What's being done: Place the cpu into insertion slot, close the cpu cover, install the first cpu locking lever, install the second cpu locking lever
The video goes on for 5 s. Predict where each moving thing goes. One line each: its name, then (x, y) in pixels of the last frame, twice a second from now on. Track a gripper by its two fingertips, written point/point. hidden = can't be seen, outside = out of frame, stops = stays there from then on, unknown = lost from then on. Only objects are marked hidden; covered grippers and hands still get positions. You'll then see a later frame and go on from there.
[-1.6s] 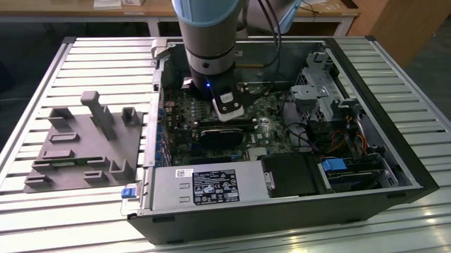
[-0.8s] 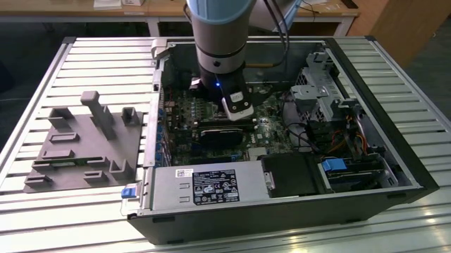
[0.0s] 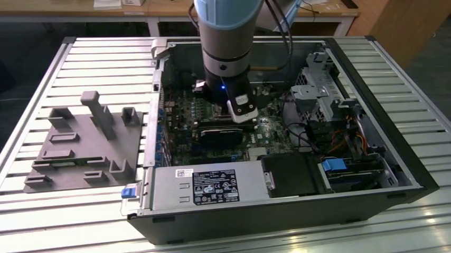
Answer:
gripper: (226, 113)/(226, 113) (225, 115)/(225, 115) (222, 117)/(222, 117) (221, 117)/(221, 117) stops

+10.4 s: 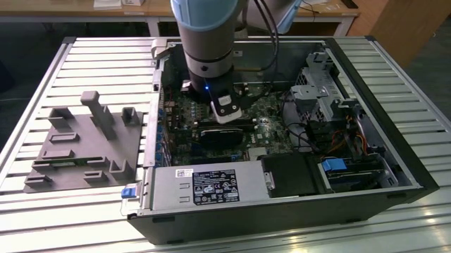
gripper: (215, 111)/(215, 111) (217, 112)/(217, 112) (222, 112)/(222, 112) (224, 112)/(224, 112) (225, 114)/(224, 114) (224, 115)/(224, 115) (222, 116)/(222, 116) (220, 118)/(220, 118) (219, 119)/(219, 119) stops

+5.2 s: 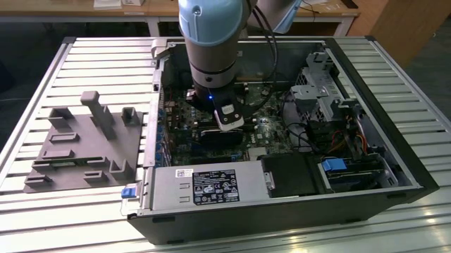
gripper: (217, 120)/(217, 120) (216, 120)/(216, 120) (216, 120)/(216, 120) (216, 121)/(216, 121) (216, 121)/(216, 121) (215, 121)/(215, 121) (215, 120)/(215, 120) (215, 120)/(215, 120) (215, 117)/(215, 117) (215, 114)/(215, 114) (215, 110)/(215, 110)

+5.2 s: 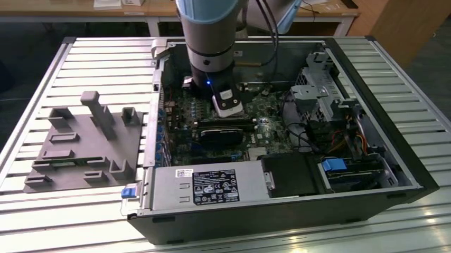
gripper: (215, 109)/(215, 109) (215, 109)/(215, 109) (218, 110)/(218, 110) (223, 111)/(223, 111) (228, 112)/(228, 112) (228, 114)/(228, 114) (228, 116)/(228, 116) (224, 115)/(224, 115) (222, 117)/(222, 117) stops

